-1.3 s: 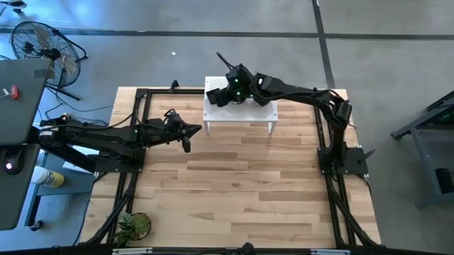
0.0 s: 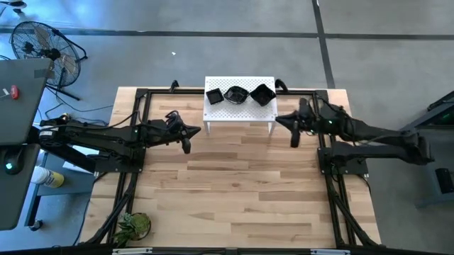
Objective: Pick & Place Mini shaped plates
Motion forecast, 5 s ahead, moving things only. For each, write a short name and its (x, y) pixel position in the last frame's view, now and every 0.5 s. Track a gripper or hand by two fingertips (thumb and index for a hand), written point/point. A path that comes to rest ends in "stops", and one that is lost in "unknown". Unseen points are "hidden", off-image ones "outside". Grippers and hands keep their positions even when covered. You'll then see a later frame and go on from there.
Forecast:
robot's left gripper: (201, 128)/(201, 128) (202, 129)/(202, 129) (198, 130)/(198, 130) (184, 128)/(184, 128) (177, 127)/(177, 127) (176, 125)/(176, 125) (174, 121)/(174, 121) stops
robot's right gripper: (274, 118)/(274, 118) (293, 115)/(294, 114) (297, 116)/(298, 116) (293, 117)/(294, 116) (294, 115)/(295, 115) (295, 114)/(295, 114) (295, 114)/(296, 114) (301, 109)/(302, 109) stops

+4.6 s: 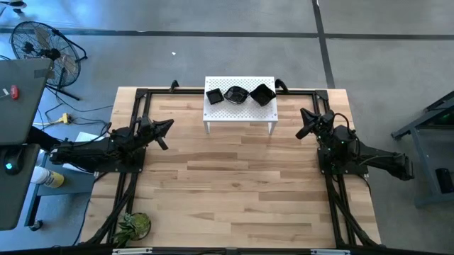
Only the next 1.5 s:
human hand: outside (0, 196)/(0, 178) (0, 172)/(3, 153) (0, 171)/(4, 153)

